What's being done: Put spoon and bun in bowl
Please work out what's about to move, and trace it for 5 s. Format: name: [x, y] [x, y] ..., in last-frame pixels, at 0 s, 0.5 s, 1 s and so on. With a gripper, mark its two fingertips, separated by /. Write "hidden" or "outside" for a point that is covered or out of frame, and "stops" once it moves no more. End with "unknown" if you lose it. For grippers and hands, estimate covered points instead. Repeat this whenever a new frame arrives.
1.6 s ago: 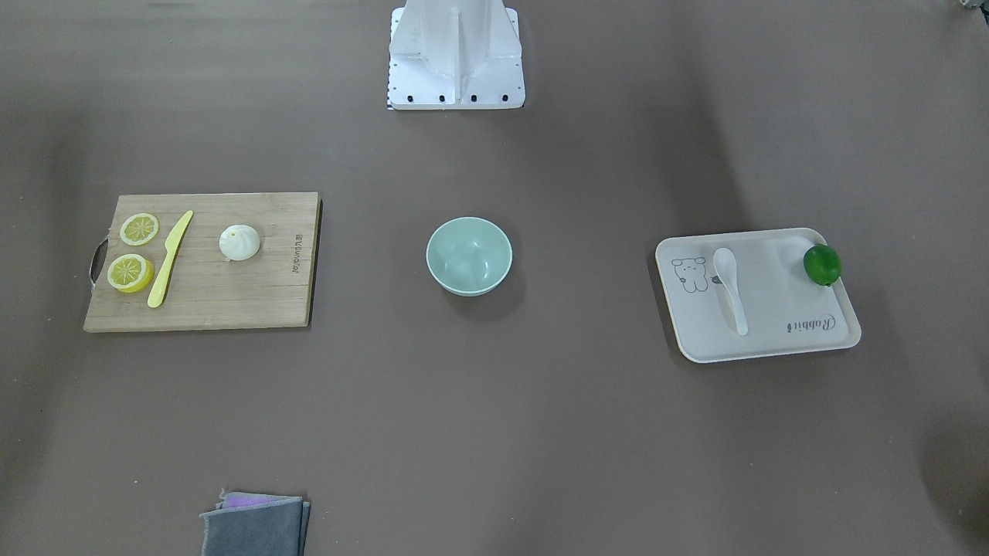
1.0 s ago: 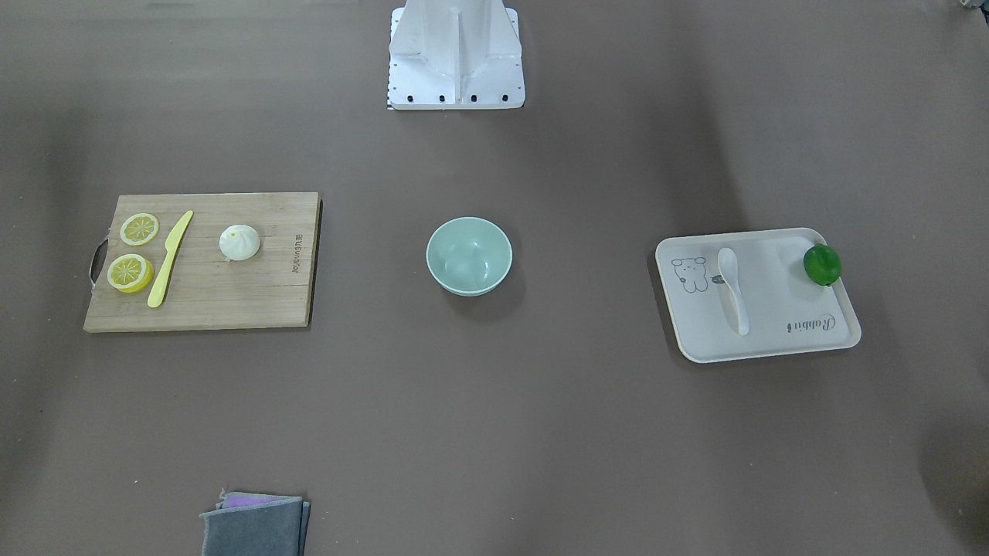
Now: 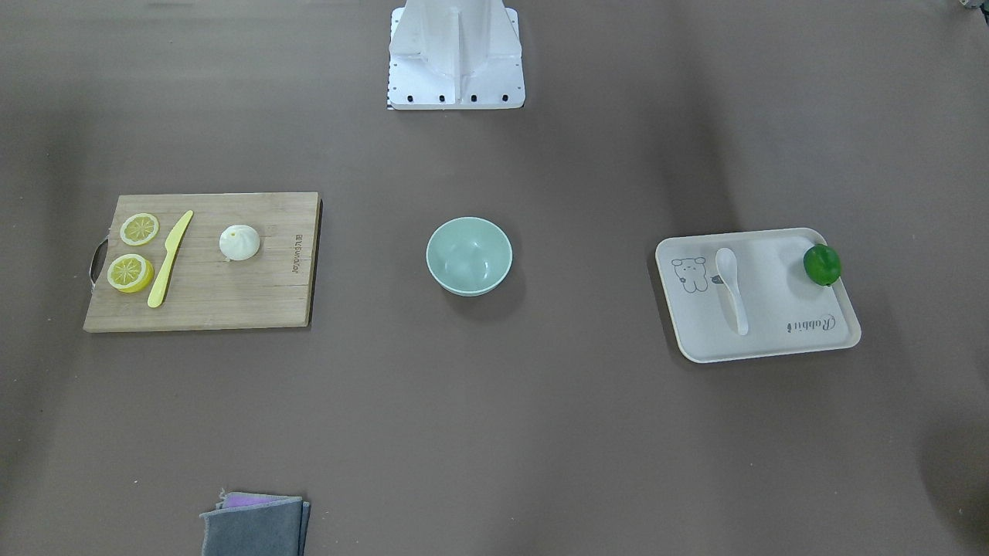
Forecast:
white bun: [240, 242] [240, 242] [240, 242] [240, 242] [240, 242] [240, 242] [240, 242] [240, 242] [265, 242] [307, 242] [350, 241]
robot's left gripper: outside outside outside outside outside [943, 216]/[886, 209] [866, 247]/[812, 243] [848, 255]/[794, 252] [843, 258]/[789, 256] [829, 255]/[776, 255] [812, 253]/[759, 253]
robot's right gripper: outside outside outside outside outside [122, 203]/[59, 213] [219, 206]/[162, 213] [249, 225]/[197, 231] [264, 239]/[217, 245] [257, 240]/[247, 242] [339, 239]/[329, 240]

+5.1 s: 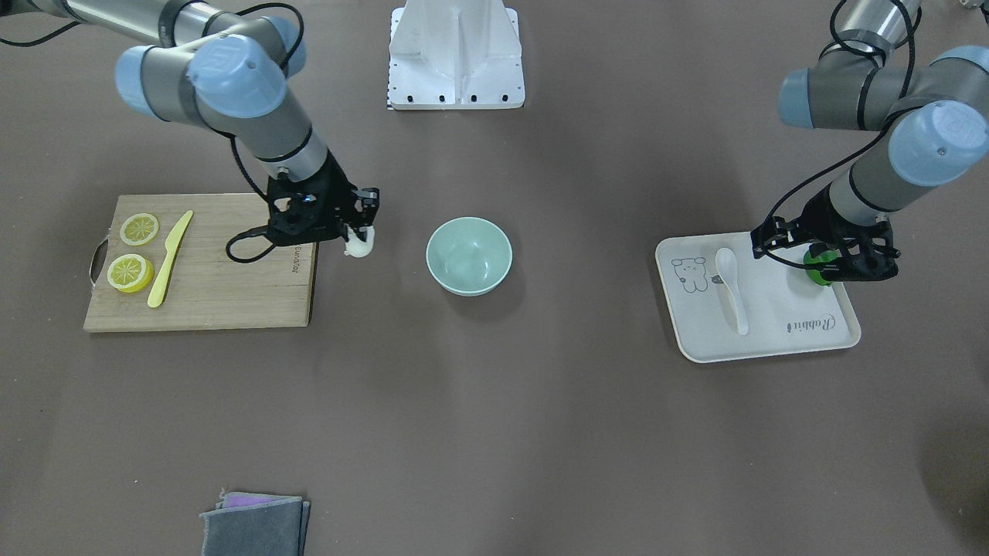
white bun: [357, 241] [394, 248] [431, 256] [459, 262] [457, 265] stops
white spoon: [731, 287] [731, 287] [731, 287] [731, 287] [731, 287] [731, 287] [724, 285] [679, 281] [581, 278] [483, 275] [477, 275]
robot's left gripper: [811, 253]/[758, 253] [787, 255]/[736, 255] [770, 255]/[720, 256] [773, 258]/[722, 259] [767, 274]/[718, 273] [752, 289]/[713, 289] [728, 288]/[716, 287] [638, 273]/[626, 272] [506, 262]/[493, 262] [510, 261]/[464, 259] [650, 233]/[591, 226]
robot's right gripper: [360, 239]/[350, 241] [441, 240]/[433, 240] [464, 240]/[446, 241] [476, 242]/[424, 243] [394, 255]/[337, 259] [364, 252]/[305, 256] [330, 241]/[272, 245] [236, 232]/[175, 239] [152, 232]/[87, 242] [132, 229]/[68, 239] [45, 224]/outside

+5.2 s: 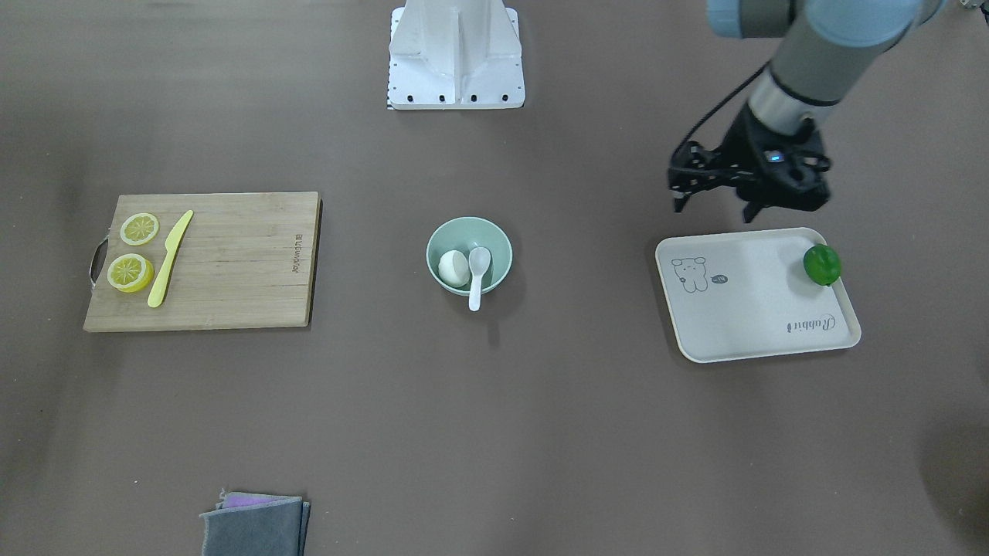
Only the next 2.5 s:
robot's left gripper: [745, 218]/[681, 208] outside/[927, 168] outside outside outside outside

